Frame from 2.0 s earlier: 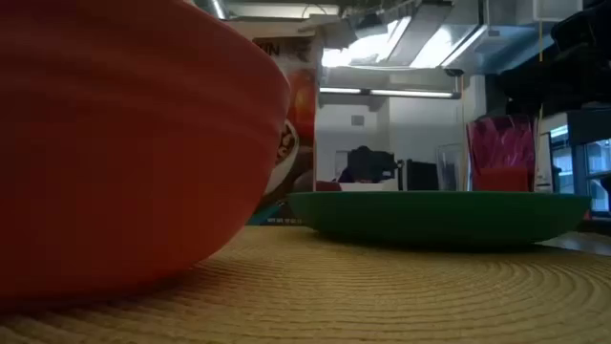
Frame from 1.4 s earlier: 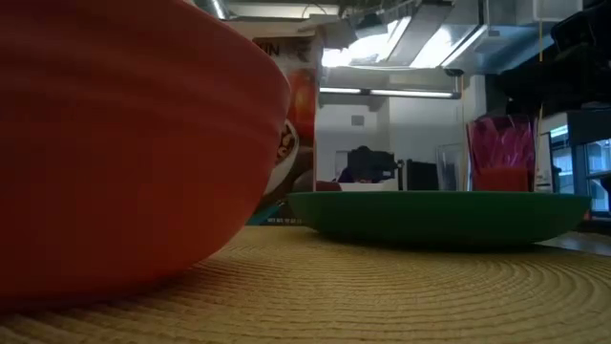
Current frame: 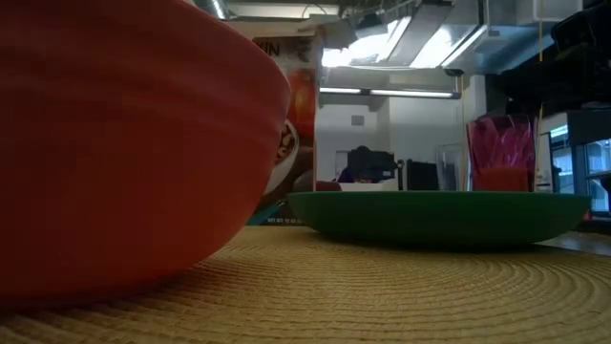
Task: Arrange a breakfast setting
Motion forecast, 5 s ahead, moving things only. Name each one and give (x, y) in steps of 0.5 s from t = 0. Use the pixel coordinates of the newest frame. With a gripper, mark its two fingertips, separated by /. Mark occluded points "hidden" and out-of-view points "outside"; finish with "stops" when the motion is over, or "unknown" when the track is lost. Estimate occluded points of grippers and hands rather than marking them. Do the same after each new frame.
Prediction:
robot's left gripper: (139, 63)/(138, 61) (139, 63)/(138, 61) (143, 62)/(142, 60) (150, 21)/(149, 18) outside outside outside outside outside (172, 39)/(173, 37) (163, 105)/(164, 103)
robot's right gripper: (501, 78)/(492, 83) (501, 3)/(494, 12) (494, 17)/(491, 27) (479, 0)/(479, 10) outside/(420, 3) outside outside outside outside outside outside

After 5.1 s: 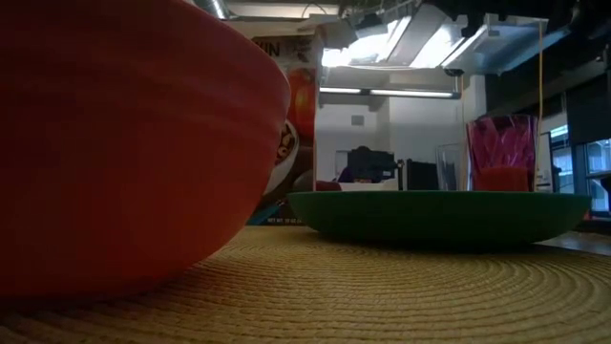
Pumpkin O's cereal box: (248, 128) (248, 128) (248, 128) (250, 128) (257, 128) (277, 127) (296, 127) (314, 126) (317, 128) stops
robot's left gripper: (162, 109)/(162, 108) (155, 134)/(155, 134) (155, 153)/(151, 148) (173, 159)/(156, 145) (192, 176)/(176, 160) (213, 184)/(202, 167) (235, 185)/(230, 173) (256, 197)/(254, 184) (270, 184)/(274, 177) (266, 190)/(269, 185) (262, 196)/(265, 191)

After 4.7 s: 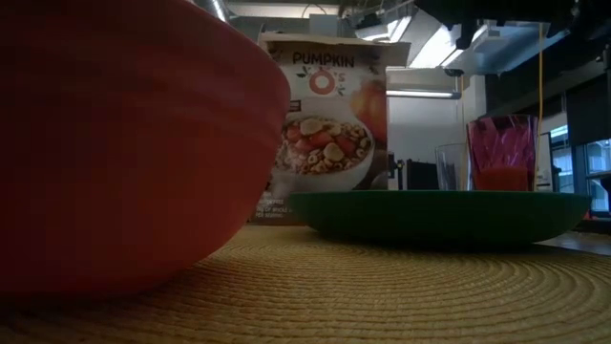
Pumpkin O's cereal box: (320, 131) (321, 130) (328, 126) (342, 118) (338, 107) (307, 58) (277, 10) (262, 8) (246, 6) (227, 5) (205, 5)
robot's left gripper: (262, 195)/(265, 191) (264, 192)/(268, 187) (272, 176)/(274, 171) (269, 136)/(271, 130) (263, 127)/(265, 121) (259, 84)/(260, 76) outside outside outside outside outside
robot's right gripper: outside/(413, 3) outside/(413, 1) outside/(413, 1) outside outside outside outside outside outside (433, 22)/(436, 27) (421, 37)/(425, 42)

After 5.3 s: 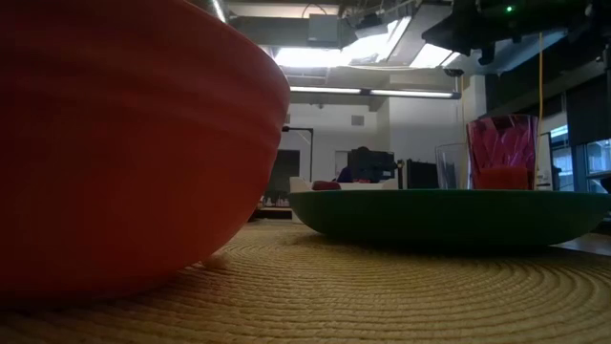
Pumpkin O's cereal box: hidden hidden hidden hidden hidden hidden hidden hidden (164, 1) (169, 2) (181, 5)
robot's right gripper: (421, 38)/(424, 42) (420, 40)/(424, 45) (419, 42)/(422, 47) (418, 50)/(421, 54) (418, 56)/(421, 60) (418, 57)/(421, 61) (419, 64)/(422, 68) (419, 66)/(423, 70) (420, 67)/(423, 71) (422, 76)/(425, 80) (422, 76)/(425, 80)

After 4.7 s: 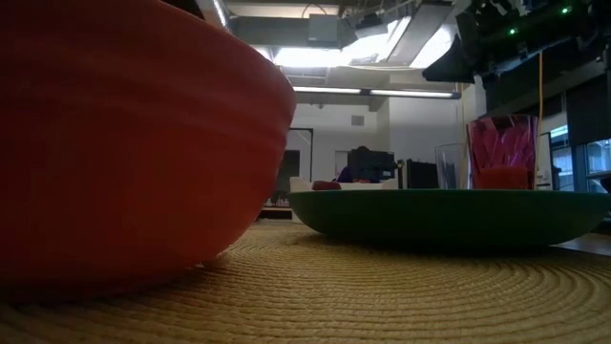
Pumpkin O's cereal box: (172, 3) (187, 7) (194, 10) (190, 10) (188, 10) (185, 10) (185, 10) (195, 12) (204, 13) (207, 14) (202, 13)
robot's right gripper: (422, 76)/(425, 80) (422, 77)/(425, 80) (422, 77)/(425, 81) (422, 77)/(425, 81) (421, 77)/(424, 80) (420, 75)/(423, 79) (420, 75)/(423, 79) (421, 75)/(423, 79) (420, 75)/(423, 79) (418, 66)/(421, 71) outside

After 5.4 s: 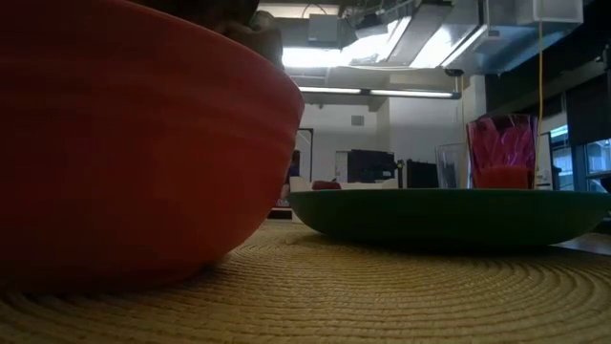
Pumpkin O's cereal box: (200, 13) (193, 10) (172, 4) (172, 6) stops

